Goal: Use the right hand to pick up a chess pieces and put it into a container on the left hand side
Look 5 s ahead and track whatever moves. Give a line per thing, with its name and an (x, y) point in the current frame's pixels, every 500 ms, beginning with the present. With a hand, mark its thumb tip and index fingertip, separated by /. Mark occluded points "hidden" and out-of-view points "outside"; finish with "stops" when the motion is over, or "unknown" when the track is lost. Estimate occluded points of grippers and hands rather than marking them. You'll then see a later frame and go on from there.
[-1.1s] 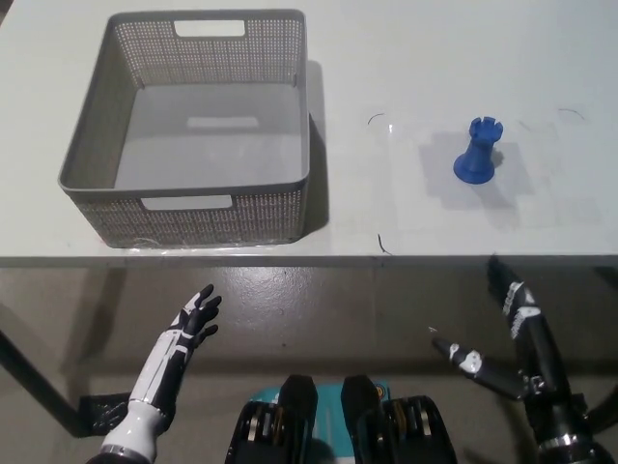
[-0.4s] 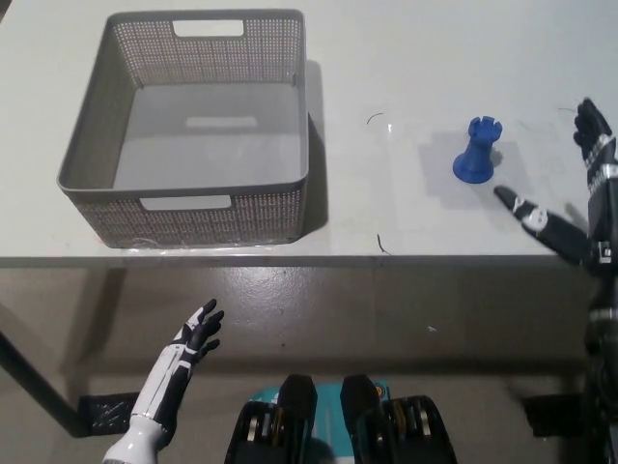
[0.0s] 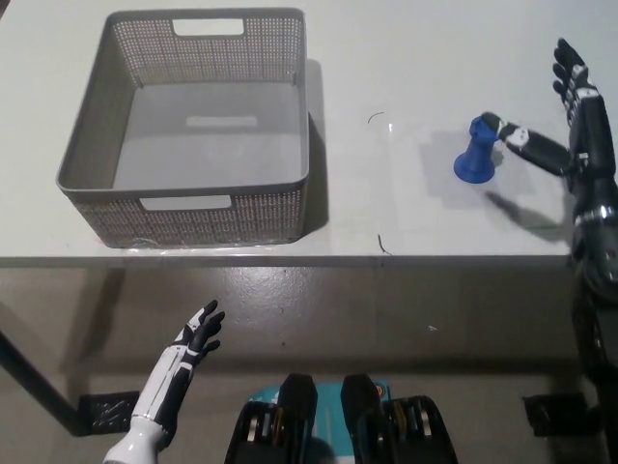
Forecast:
blue rook chess piece: (479, 153) (479, 153) (479, 153) (483, 154) (505, 159) (522, 160) (470, 49) (341, 4) (241, 63) (239, 115) (262, 158)
left robot hand: (219, 327)/(215, 303) (221, 328)/(217, 304) (223, 328)/(221, 304) (225, 328)/(222, 303) (227, 326)/(224, 302) (228, 323)/(224, 299) (229, 319)/(225, 296) (230, 320)/(226, 296) (231, 316)/(228, 292) (235, 312)/(233, 288) (239, 308)/(237, 284)
right robot hand: (485, 117)/(562, 41) (455, 95)/(517, 48) (446, 132)/(503, 93) (455, 143)/(499, 109) (491, 136)/(492, 125) (504, 126)/(517, 101) (452, 7)/(465, 0) (323, 0)/(333, 0) (208, 13)/(219, 0) (195, 64)/(205, 23) (195, 96)/(219, 33)

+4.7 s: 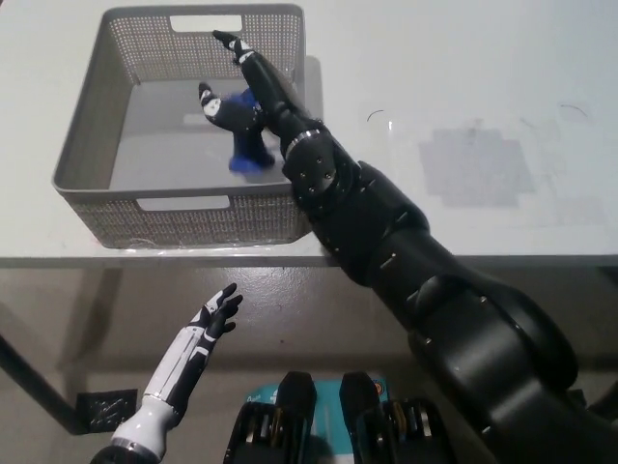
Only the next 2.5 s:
blue rook chess piece: (250, 133) (269, 174) (271, 180) stops
left robot hand: (237, 309)/(235, 285) (241, 308)/(239, 284) (242, 311)/(240, 287) (239, 318)/(238, 294) (235, 321)/(235, 297) (233, 323)/(232, 299)
right robot hand: (204, 86)/(215, 34) (188, 103)/(222, 32) (220, 46)/(286, 6) (368, 164)/(434, 99) (451, 306)/(507, 230) (455, 380)/(501, 309)

